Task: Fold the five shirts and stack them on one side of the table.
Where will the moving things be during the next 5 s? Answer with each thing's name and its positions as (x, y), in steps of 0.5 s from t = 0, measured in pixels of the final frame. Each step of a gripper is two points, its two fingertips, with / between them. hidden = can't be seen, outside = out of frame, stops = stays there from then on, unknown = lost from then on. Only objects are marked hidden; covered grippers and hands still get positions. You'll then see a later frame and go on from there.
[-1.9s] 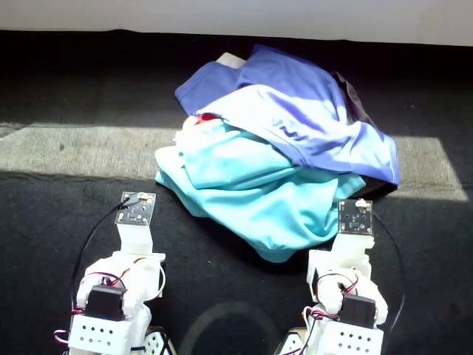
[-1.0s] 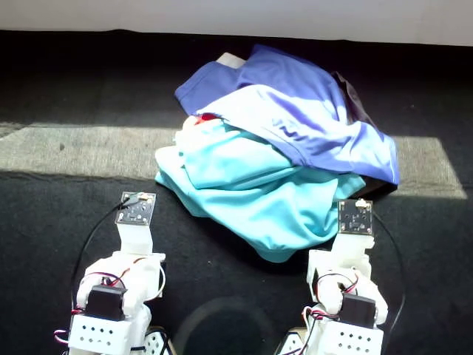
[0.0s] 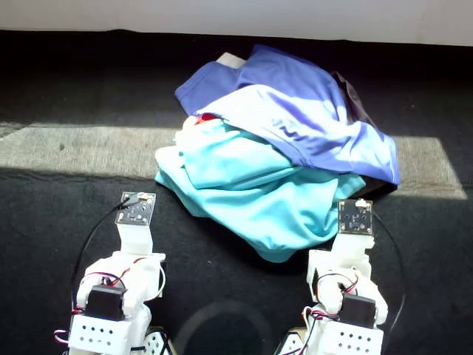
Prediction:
blue shirt: (290, 115) (290, 115) (290, 115) (290, 115) (290, 115) (285, 115) (280, 115) (276, 115) stops
red shirt: (225, 141) (225, 141) hidden hidden hidden hidden hidden (211, 146) stops
left gripper: (136, 259)/(143, 260) (137, 248)/(145, 251) (157, 223)/(174, 225) (189, 188)/(221, 190) (221, 153)/(268, 154) outside outside outside (96, 128)/(137, 122) (211, 145)/(248, 155) (222, 157)/(256, 163)

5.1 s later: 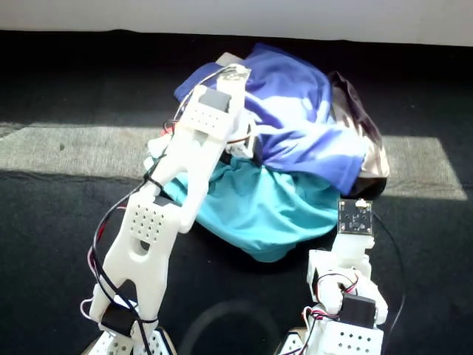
blue shirt: (274, 115) (233, 111) (174, 98) (175, 98) (176, 98) (176, 98) (175, 93) (150, 91) (91, 110) (50, 152) (50, 155)
turquoise shirt: (248, 192) (208, 183) (41, 146) (39, 170) (37, 194) (37, 194) (37, 194) (37, 194) (37, 195) stops
red shirt: (211, 146) hidden (37, 107) hidden hidden hidden hidden hidden hidden hidden hidden
left gripper: (225, 159)/(258, 164) (167, 121)/(174, 119) outside outside (18, 96)/(55, 80) (120, 130)/(152, 125) (130, 133)/(146, 132) (76, 120)/(84, 117) outside outside outside

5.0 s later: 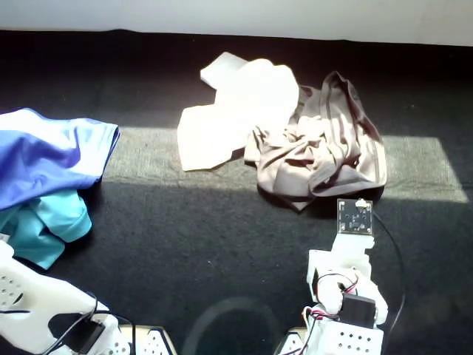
blue shirt: (50, 155) (48, 122) (83, 141) (83, 150) (84, 152) (75, 153) (26, 154) (31, 159) (41, 152) (40, 149) (39, 147)
turquoise shirt: (35, 198) (35, 198) (35, 198) (35, 198) (35, 198) (33, 200) (22, 209) (22, 211) (24, 213) stops
white shirt: (238, 111) (238, 111) (238, 111) (238, 111) (238, 111) (238, 111) (238, 111) (238, 111) (238, 111) (228, 111) (218, 111)
left gripper: outside (1, 92)/(28, 46) (0, 118)/(16, 87) outside (70, 142)/(115, 135) (87, 146)/(117, 145) (7, 152)/(16, 146) outside (59, 122)/(112, 106) (100, 129)/(134, 119) (142, 136)/(157, 132)

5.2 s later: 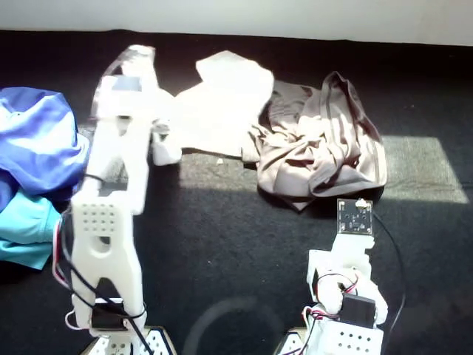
white shirt: (214, 111) (147, 139) (80, 168) (39, 186) stops
left gripper: (158, 138)/(166, 137) outside outside outside outside outside (172, 156)/(221, 155) (241, 183)/(279, 189) (283, 186)/(321, 195) (309, 180)/(334, 187) (280, 157)/(286, 160)
right gripper: (333, 264)/(341, 265) (333, 264)/(341, 265) (333, 264)/(341, 265) (333, 264)/(341, 265) (333, 264)/(341, 265) (333, 264)/(341, 265) (334, 260)/(342, 261) (352, 254)/(360, 254) (384, 254)/(392, 257) (399, 260)/(407, 264) (400, 261)/(408, 265)

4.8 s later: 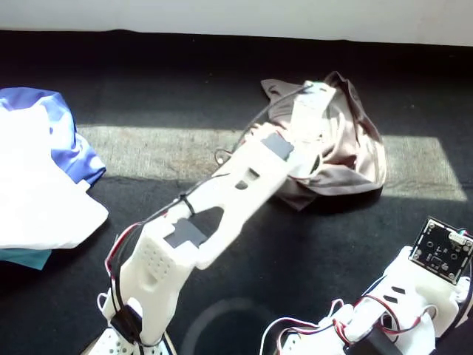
gray-brown shirt: (317, 142) (307, 141) (240, 142) (201, 140) (182, 139) (169, 142) (182, 149) (220, 159) (236, 165) (246, 170) (251, 172)
left gripper: (304, 172)/(310, 175) (243, 135)/(250, 136) (128, 117)/(133, 112) (64, 109)/(68, 101) (37, 108)/(41, 101) (31, 118)/(35, 111) (63, 140)/(69, 134) (120, 164)/(127, 161) (144, 182)/(151, 180) (118, 185)/(142, 185) (125, 189)/(153, 189)
right gripper: (402, 262)/(410, 266) (397, 260)/(405, 264) (372, 235)/(388, 237) (324, 198)/(352, 195) (263, 175)/(295, 164) (234, 167)/(263, 151) (261, 154)/(272, 147) (316, 140)/(325, 137) (341, 128)/(349, 126) (337, 136)/(361, 132) (333, 141)/(366, 137)

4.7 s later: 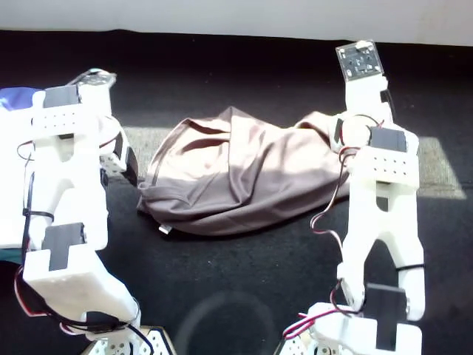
gray-brown shirt: (251, 172) (251, 172) (251, 171) (251, 171) (251, 171) (251, 169) (250, 162) (249, 159) (243, 157) (235, 152) (233, 173)
left gripper: (106, 185)/(137, 186) (138, 191)/(164, 192) (147, 192)/(170, 193) (140, 190)/(161, 191) (136, 187)/(154, 188) (145, 186)/(152, 185) (125, 155)/(132, 154) (118, 147)/(126, 145) (117, 143)/(124, 141) (117, 137)/(124, 134) (122, 156)/(128, 153)
right gripper: (334, 141)/(367, 136) (333, 142)/(366, 137) (333, 142)/(365, 138) (334, 142)/(366, 138) (334, 143)/(366, 139) (333, 149)/(366, 145) (300, 195)/(333, 185) (273, 206)/(305, 193) (284, 188)/(306, 178) (315, 159)/(326, 155) (306, 158)/(314, 155)

